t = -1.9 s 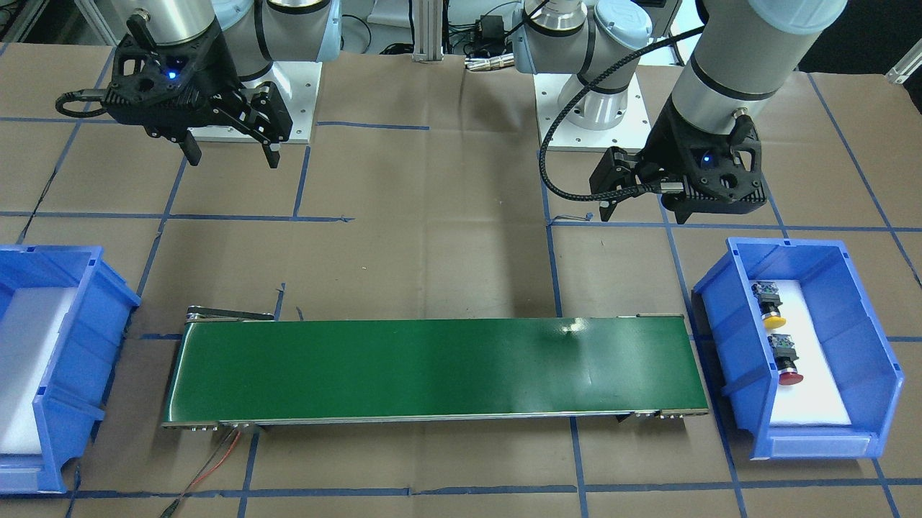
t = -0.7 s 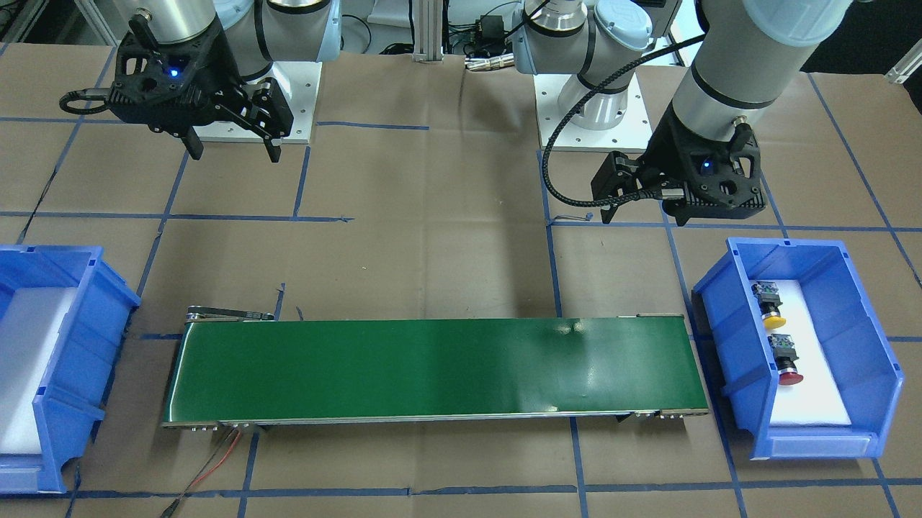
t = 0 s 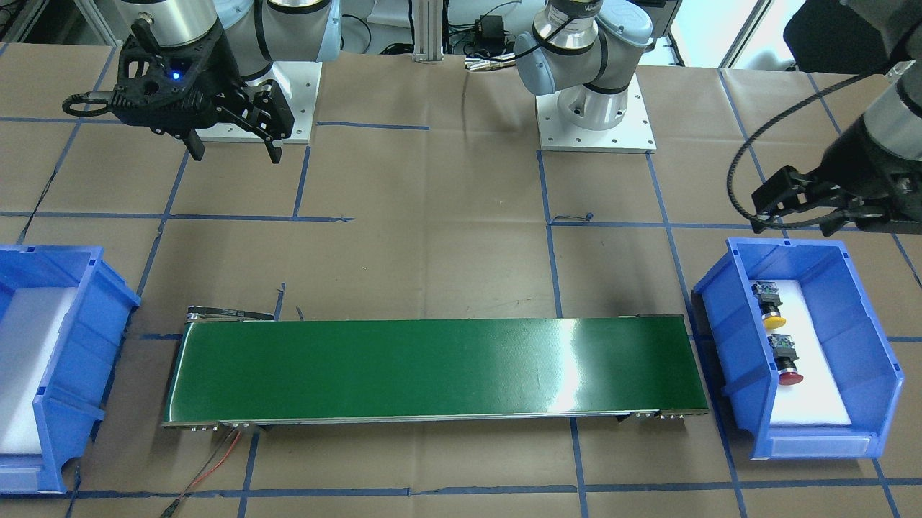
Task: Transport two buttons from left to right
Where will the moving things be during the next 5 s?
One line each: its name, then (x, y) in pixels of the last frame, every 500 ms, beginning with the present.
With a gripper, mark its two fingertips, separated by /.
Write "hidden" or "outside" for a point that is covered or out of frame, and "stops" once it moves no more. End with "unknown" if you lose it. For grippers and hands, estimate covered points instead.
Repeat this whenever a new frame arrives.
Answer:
yellow push button: (769, 305) (769, 305) (769, 305) (769, 305) (769, 305) (771, 305) (785, 306) (799, 307) (809, 307) (800, 301) (790, 296)
robot's left gripper: (821, 230)/(757, 228) (888, 220)/(830, 216) (860, 248)/(807, 246) (826, 276)/(776, 274) (798, 294)/(751, 292) (788, 300)/(742, 297) (784, 305)/(747, 303) (781, 311)/(760, 309) (824, 304)/(801, 303) (852, 275)/(827, 274) (830, 281)/(805, 281)

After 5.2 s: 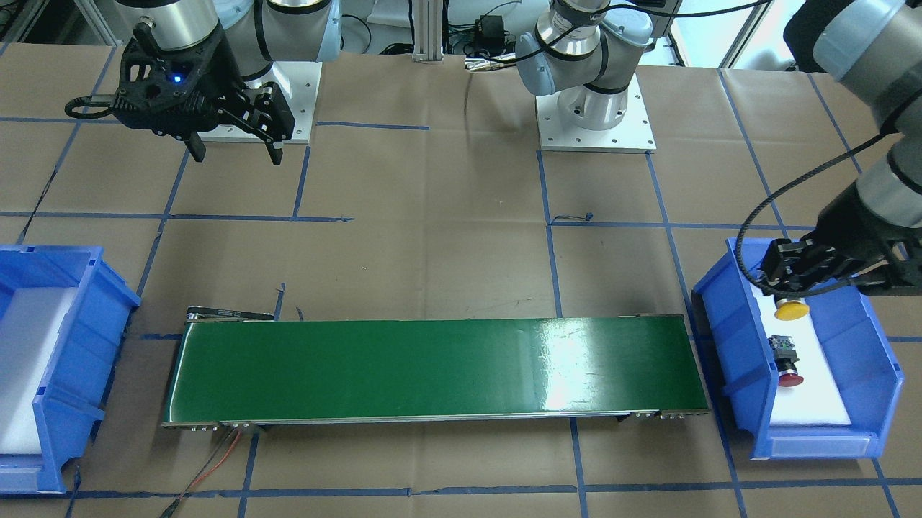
yellow push button: (787, 294) (728, 321) (670, 349) (653, 353) (638, 357) (623, 360) (609, 360) (596, 360) (583, 360) (569, 360) (556, 360)
robot's left gripper: (795, 289)/(769, 290) (712, 308)/(686, 310) (677, 340)/(653, 342) (658, 354)/(635, 356) (672, 350)/(631, 355) (708, 328)/(650, 334) (737, 298)/(675, 304) (803, 303)/(741, 305) (876, 302)/(817, 298) (886, 316)/(829, 312) (868, 345)/(815, 344)

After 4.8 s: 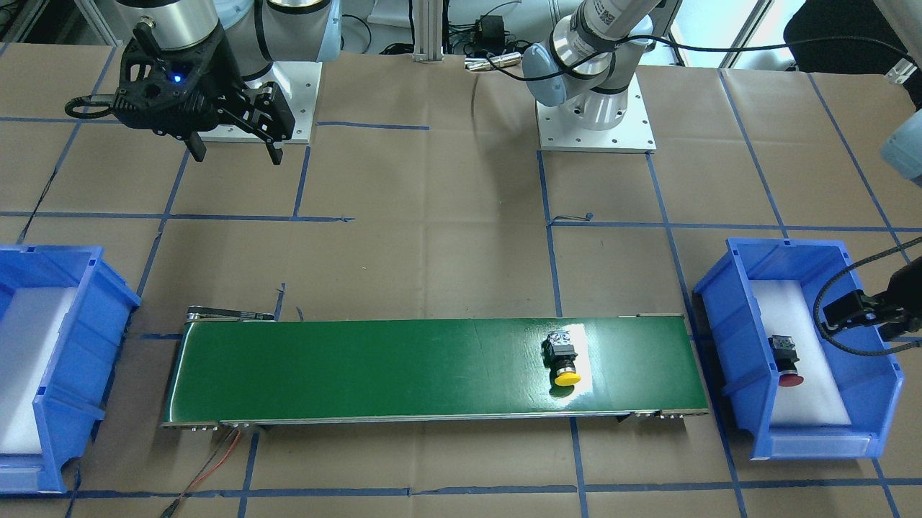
yellow push button: (562, 360) (549, 360) (535, 360) (522, 360) (508, 361) (494, 361) (479, 362) (463, 362) (448, 363) (433, 363) (418, 363)
red push button: (785, 360) (785, 360) (785, 360) (788, 359) (796, 358) (801, 355) (787, 337) (772, 318) (745, 308) (682, 335) (665, 348)
robot's left gripper: (880, 333)/(825, 331) (853, 354)/(800, 354) (827, 362)/(776, 361) (809, 362)/(761, 361) (797, 367)/(774, 366) (816, 358)/(793, 357) (850, 305)/(825, 305) (845, 291)/(819, 292) (751, 311)/(725, 312) (691, 334)/(667, 336) (673, 363)/(650, 365)

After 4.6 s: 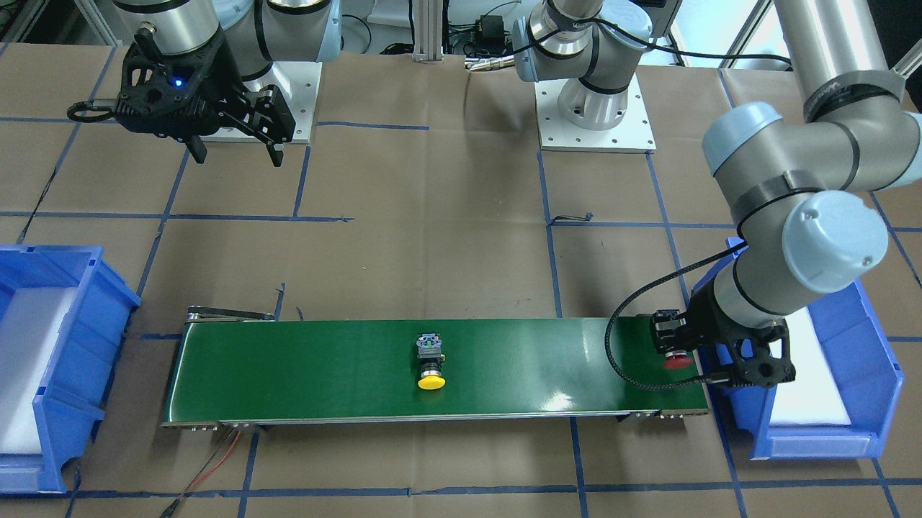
yellow push button: (429, 363) (414, 363) (399, 363) (384, 363) (370, 364) (354, 364) (338, 364) (322, 365) (307, 366) (292, 366) (276, 367)
red push button: (674, 344) (662, 349) (649, 355) (637, 360) (622, 360) (606, 360) (591, 360) (577, 360) (563, 360) (548, 361) (534, 361)
robot's left gripper: (685, 344)/(661, 346) (670, 362)/(647, 363) (673, 361)/(644, 363) (720, 345)/(661, 350) (714, 279)/(648, 283) (670, 233)/(604, 234) (673, 220)/(607, 221) stops
robot's right gripper: (277, 164)/(208, 161) (277, 164)/(208, 161) (278, 164)/(208, 161) (278, 164)/(208, 161) (278, 167)/(209, 164) (280, 209)/(211, 207) (281, 297)/(211, 295) (299, 353)/(232, 351) (326, 352)/(264, 352) (322, 353)/(262, 352) (313, 365)/(255, 364)

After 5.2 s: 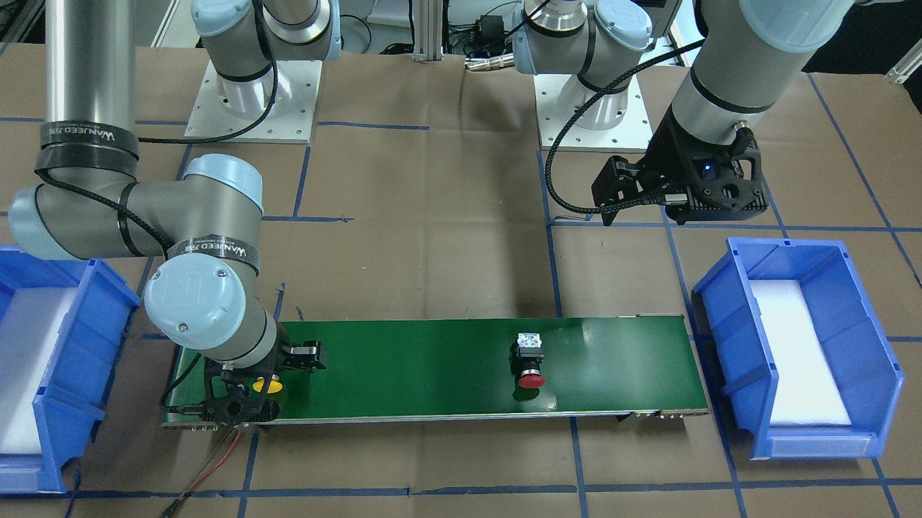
yellow push button: (269, 367) (243, 366) (188, 363) (109, 358) hidden hidden (25, 322) (40, 322) (52, 322) stops
red push button: (529, 361) (515, 361) (502, 362) (486, 363) (471, 363) (457, 363) (443, 363) (427, 364) (412, 364) (398, 364) (385, 364)
robot's right gripper: (310, 364)/(255, 364) (270, 365)/(241, 365) (217, 361)/(188, 359) (71, 351)/(35, 350) outside (15, 312)/outside (59, 331)/(33, 331) (73, 326)/(47, 326) (59, 319)/outside (17, 299)/outside (126, 296)/(46, 296)

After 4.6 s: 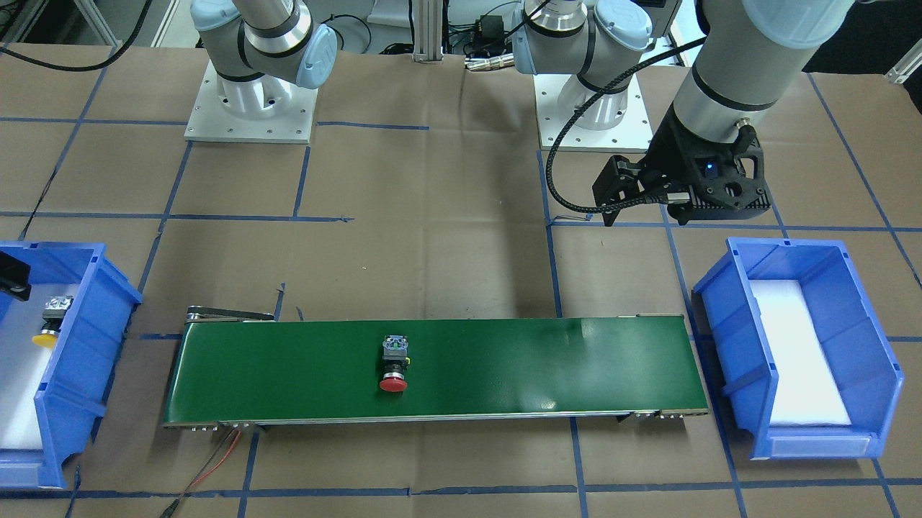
red push button: (395, 364) (381, 364) (368, 364) (354, 364) (340, 365) (326, 365) (311, 366) (296, 367) (270, 366) (245, 366) hidden
robot's right gripper: (28, 295)/outside (167, 296)/(88, 293) (244, 298)/(170, 292) (278, 314)/(211, 310) (288, 337)/(225, 332) (305, 359)/(244, 354) (311, 365)/(251, 359) (321, 363)/(262, 358) (318, 360)/(264, 355) (265, 358)/(237, 356) (147, 347)/(115, 344)

